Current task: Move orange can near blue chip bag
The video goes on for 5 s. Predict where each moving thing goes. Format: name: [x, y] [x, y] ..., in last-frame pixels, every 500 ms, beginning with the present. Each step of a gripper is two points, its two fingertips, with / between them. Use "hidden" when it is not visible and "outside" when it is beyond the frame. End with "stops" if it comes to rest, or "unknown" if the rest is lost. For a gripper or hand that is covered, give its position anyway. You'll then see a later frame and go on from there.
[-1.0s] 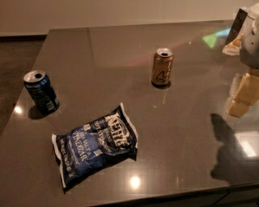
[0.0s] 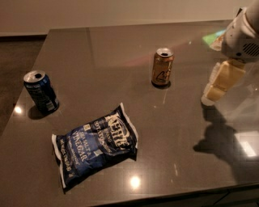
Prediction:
orange can: [162, 68] [162, 68] [162, 68] [162, 68] [162, 68] [162, 68] [162, 71] [162, 77] [158, 87] [151, 98] [148, 105]
robot gripper: [206, 103]/[211, 47] [187, 92]/[199, 43] [169, 81]/[186, 40] [164, 77]/[177, 46] [159, 73]/[167, 52] [156, 72]/[162, 56] [158, 75]/[164, 58] [158, 80]/[164, 62] [157, 92]/[161, 70] [150, 105]/[153, 80] [146, 113]/[148, 87]

